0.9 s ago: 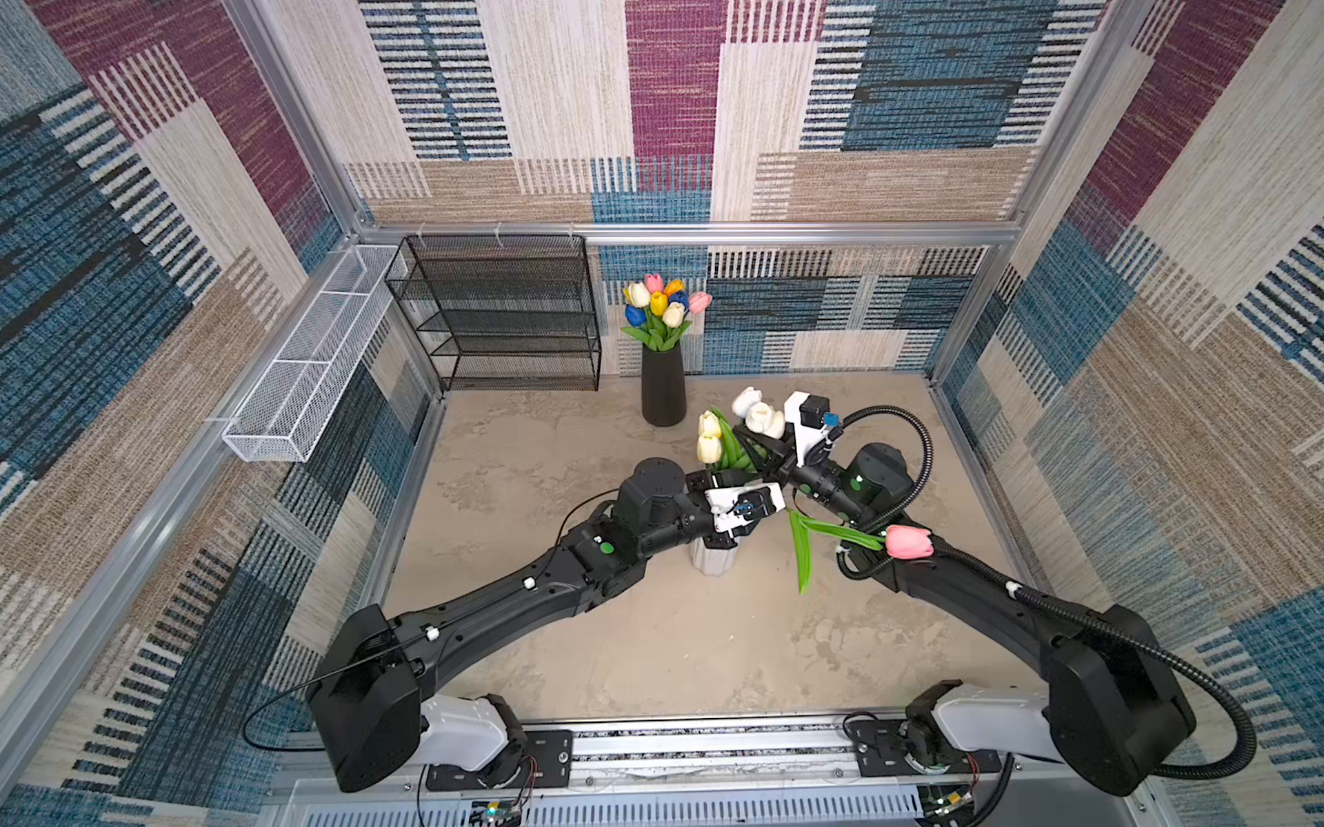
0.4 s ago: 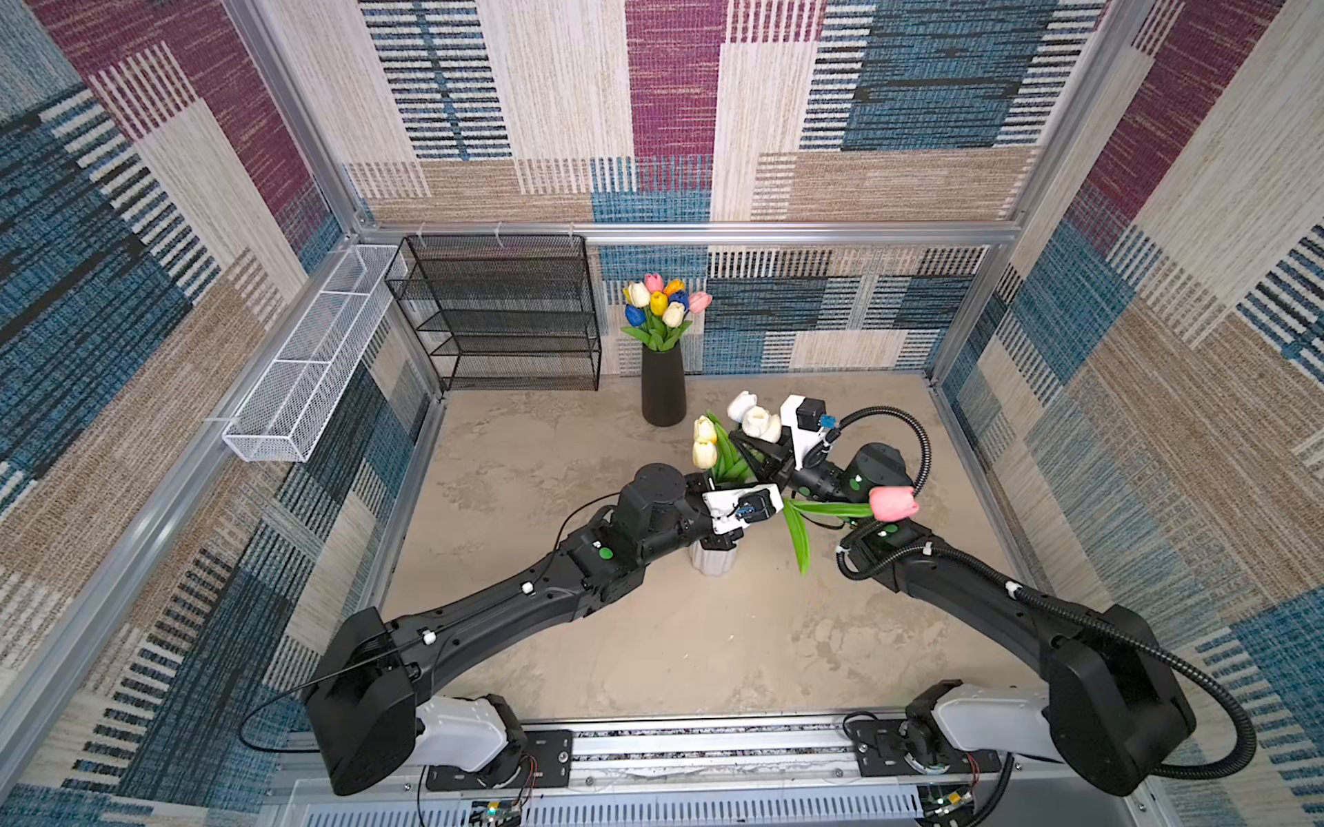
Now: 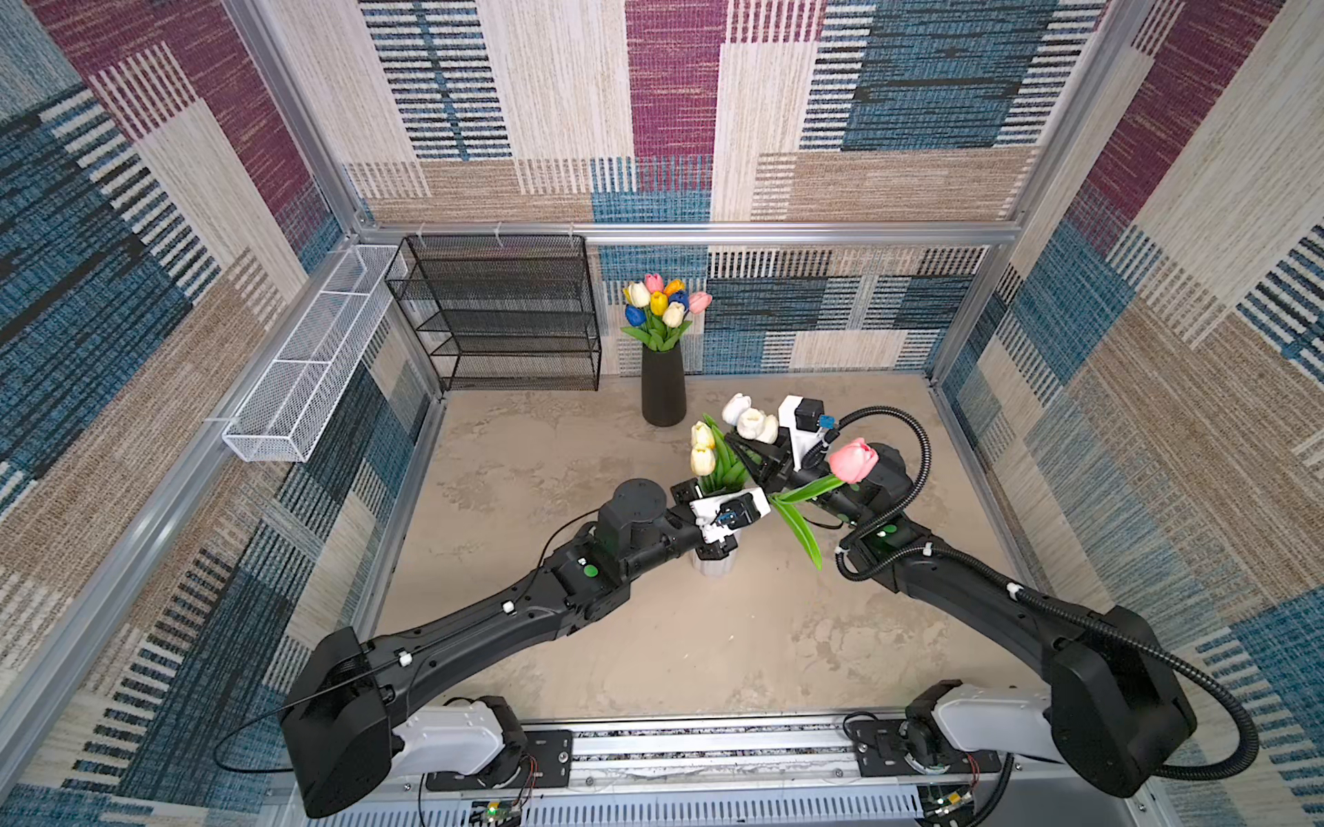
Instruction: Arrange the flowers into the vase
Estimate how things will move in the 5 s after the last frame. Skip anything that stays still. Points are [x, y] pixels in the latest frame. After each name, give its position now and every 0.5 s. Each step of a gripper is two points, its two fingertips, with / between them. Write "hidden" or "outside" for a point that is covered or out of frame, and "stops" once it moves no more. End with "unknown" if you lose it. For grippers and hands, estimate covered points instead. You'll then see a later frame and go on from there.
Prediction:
pink tulip: [805, 490] [749, 418] [745, 405] [734, 430] [719, 450] [709, 458] [713, 457] [712, 457] [710, 460] [705, 463] [745, 390]
white ribbed vase: [714, 531] [718, 531] [718, 531] [718, 531] [715, 533] [712, 535] [712, 535] [712, 535] [712, 537] [707, 538] [740, 468]
bunch of white and cream tulips: [726, 455] [728, 451] [728, 449] [728, 450] [723, 454] [717, 461] [720, 463] [720, 463] [718, 466] [713, 471] [755, 399]
robot's left gripper: [757, 491]/[758, 494] [740, 456]/[741, 457] [743, 454]/[745, 455] [730, 465]/[732, 466] [707, 468]/[725, 485] [663, 458]/[699, 490] [650, 489]/[685, 524] [632, 533]/[673, 578] [634, 527]/[674, 573] [636, 519]/[677, 564] [647, 480]/[688, 524]
robot's right gripper: [726, 436]/[733, 427] [728, 428]/[735, 419] [727, 424]/[734, 416] [726, 424]/[733, 415] [719, 435]/[731, 419] [718, 459]/[750, 417] [742, 477]/[777, 430] [731, 542]/[757, 495] [696, 536]/[714, 485] [695, 525]/[708, 489] [723, 452]/[744, 422]

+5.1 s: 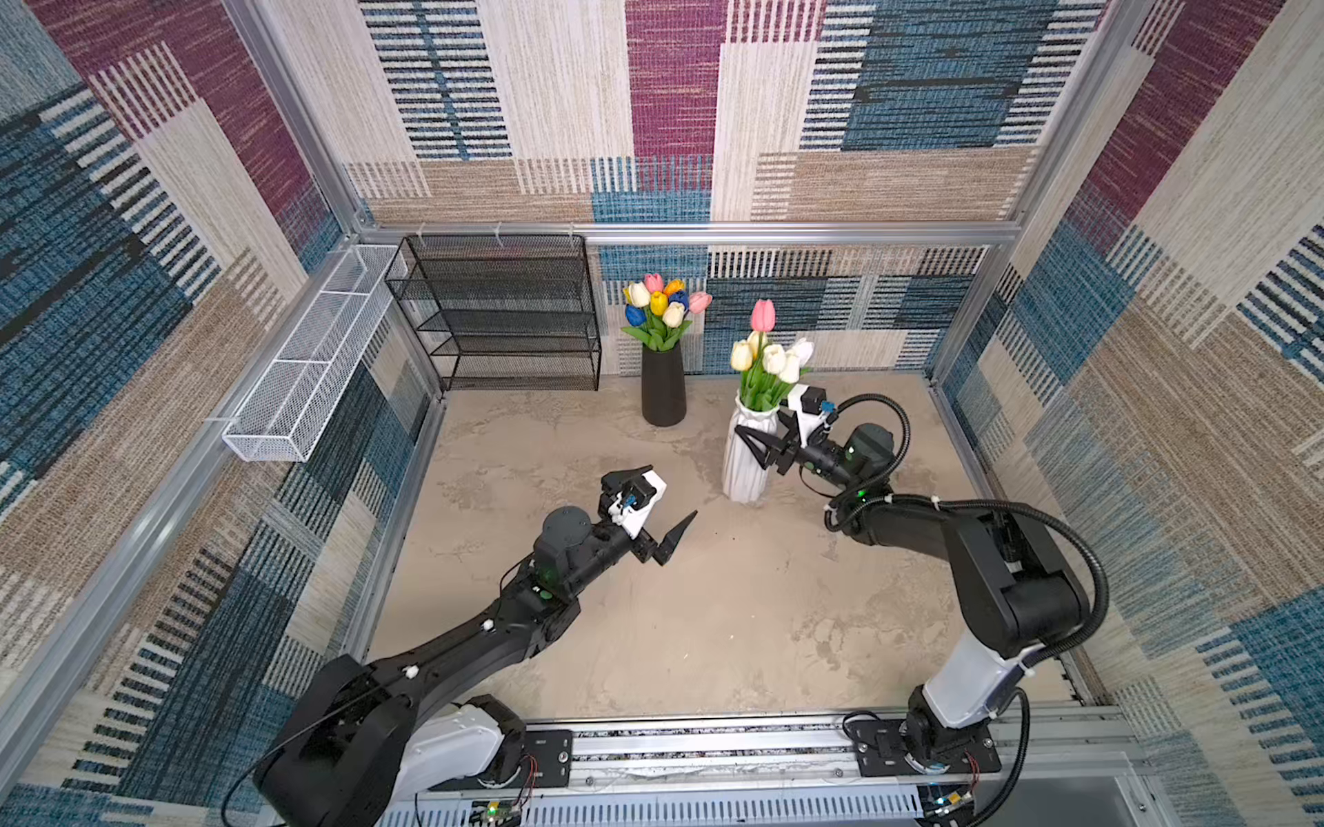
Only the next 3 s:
pink tulip: [755, 372] [750, 320] stops
white ribbed vase: [749, 451] [749, 390] stops
bunch of white and cream tulips: [765, 380] [756, 323] stops
robot's left gripper: [652, 470]/[693, 513] [667, 431]/[708, 471] [663, 433]/[704, 474] [652, 427]/[695, 465] [540, 445]/[595, 460] [477, 537]/[532, 533] [504, 522]/[556, 526]
robot's right gripper: [737, 428]/[759, 401] [736, 359]/[759, 338] [732, 361]/[755, 337] [748, 363]/[778, 337] [776, 398]/[820, 377] [828, 467]/[886, 466] [854, 490]/[912, 490]

